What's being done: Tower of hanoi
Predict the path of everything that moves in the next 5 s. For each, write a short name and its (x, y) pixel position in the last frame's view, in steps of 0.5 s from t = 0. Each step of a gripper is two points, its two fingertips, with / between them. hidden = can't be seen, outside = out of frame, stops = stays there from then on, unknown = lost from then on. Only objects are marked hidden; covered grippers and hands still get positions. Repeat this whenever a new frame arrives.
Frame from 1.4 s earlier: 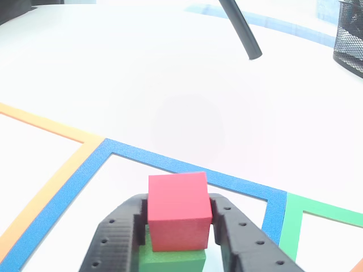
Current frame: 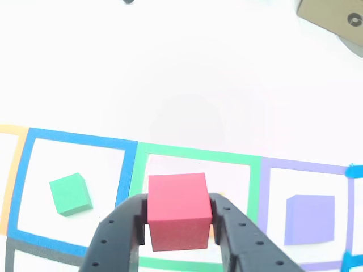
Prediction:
small red cube: (179, 211) (179, 211) (179, 211) (179, 211) (179, 211) (179, 211) (182, 215) (189, 223) (196, 231) (257, 127) (305, 110)
green block: (71, 195) hidden hidden hidden hidden hidden hidden hidden hidden (28, 153) (83, 92)
large purple block: (310, 220) (256, 220) (203, 220) (172, 232) (173, 240) (173, 226) (178, 229) (185, 233) (192, 238) (253, 132) (299, 115)
black robot gripper: (145, 196)/(211, 195) (145, 196)/(211, 195) (145, 196)/(211, 195) (145, 196)/(211, 195) (145, 196)/(211, 195) (145, 196)/(211, 195) (145, 196)/(211, 195) (144, 196)/(210, 195) (142, 196)/(210, 195) (178, 197)/(210, 195) (151, 197)/(210, 195)

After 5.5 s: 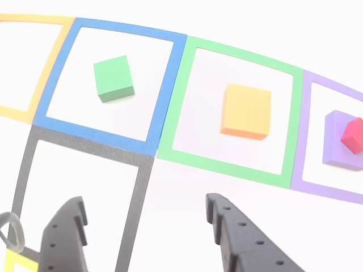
small red cube: (357, 136) hidden hidden hidden hidden hidden hidden hidden hidden hidden (289, 167)
green block: (114, 79) (97, 132) (113, 177) (103, 195) (130, 217) (137, 220) (149, 210) (168, 200) stops
large purple block: (349, 142) hidden hidden hidden hidden hidden hidden hidden hidden hidden (284, 171)
black robot gripper: (80, 198)/(210, 195) (32, 206)/(210, 195) (29, 207)/(210, 195) (29, 207)/(210, 195) (29, 207)/(210, 195) (30, 207)/(210, 195) (73, 200)/(210, 195) (123, 195)/(213, 195) stops

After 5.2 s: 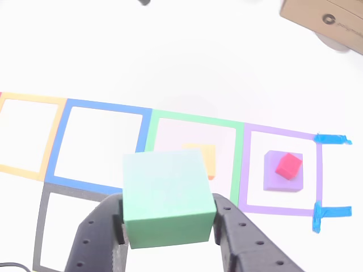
small red cube: (289, 167) (309, 181) (328, 196) (343, 197) (355, 188) (361, 185) (354, 214) (314, 214) (242, 140) (197, 118) (168, 158)
green block: (168, 199) (168, 199) (168, 199) (168, 199) (168, 199) (166, 205) (164, 234) (153, 234) (123, 159) (97, 148) (47, 202)
large purple block: (284, 171) (300, 190) (317, 208) (330, 214) (341, 210) (347, 210) (339, 236) (302, 227) (239, 146) (197, 124) (171, 164)
black robot gripper: (123, 195)/(213, 195) (123, 195)/(213, 195) (123, 195)/(213, 195) (123, 195)/(213, 195) (123, 195)/(213, 195) (115, 195)/(212, 195) (94, 196)/(210, 195) (110, 198)/(210, 195) (180, 197)/(210, 195) (167, 197)/(210, 195) (122, 196)/(210, 195)

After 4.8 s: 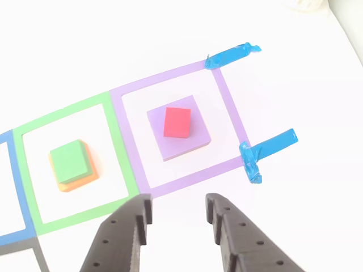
small red cube: (177, 122) (155, 210) (140, 257) (147, 225) (162, 215) (169, 212) (176, 209) (179, 208) stops
green block: (71, 162) (10, 261) hidden hidden hidden hidden hidden hidden (64, 245) (137, 154) (167, 167)
large purple block: (179, 128) (159, 219) (149, 265) (155, 239) (169, 233) (172, 231) (175, 229) (185, 229) (203, 217) (231, 144) (259, 167)
black robot gripper: (149, 196)/(210, 195) (81, 198)/(210, 195) (72, 199)/(210, 195) (62, 200)/(210, 195) (62, 200)/(210, 195) (97, 198)/(210, 195) (131, 196)/(211, 195) (145, 196)/(211, 195) stops

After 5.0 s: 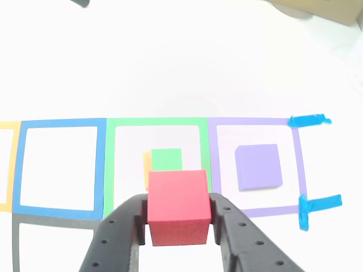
small red cube: (179, 208) (179, 208) (179, 208) (179, 208) (179, 208) (172, 215) (168, 252) (130, 152) (72, 151) (3, 193) hidden
green block: (167, 167) (175, 216) (174, 222) (174, 228) (173, 233) (160, 235) (157, 264) (127, 158) (74, 156) (10, 199) hidden
large purple block: (259, 167) (313, 217) (320, 221) (328, 226) (335, 230) (328, 231) (305, 256) (237, 148) (174, 123) (129, 145) (121, 198)
black robot gripper: (145, 196)/(211, 195) (145, 196)/(211, 195) (145, 196)/(211, 195) (145, 196)/(211, 195) (145, 196)/(211, 195) (111, 196)/(210, 195) (99, 196)/(210, 195) (180, 197)/(210, 195) (155, 196)/(210, 195) (84, 197)/(210, 195) (27, 208)/(210, 195)

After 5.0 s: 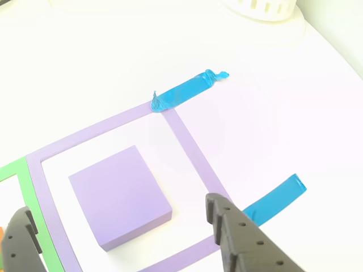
large purple block: (121, 198) (80, 219) (96, 229) (102, 229) (114, 226) (120, 220) (119, 213) (132, 215) (141, 214) (144, 209) (146, 206)
black robot gripper: (27, 208)/(210, 195) (0, 232)/(210, 195) (0, 234)/(210, 195) (0, 233)/(210, 195) (0, 227)/(210, 195) (7, 218)/(210, 195) (23, 210)/(210, 195) (49, 203)/(210, 195) (65, 200)/(210, 195) (71, 199)/(212, 195) (75, 198)/(213, 195)

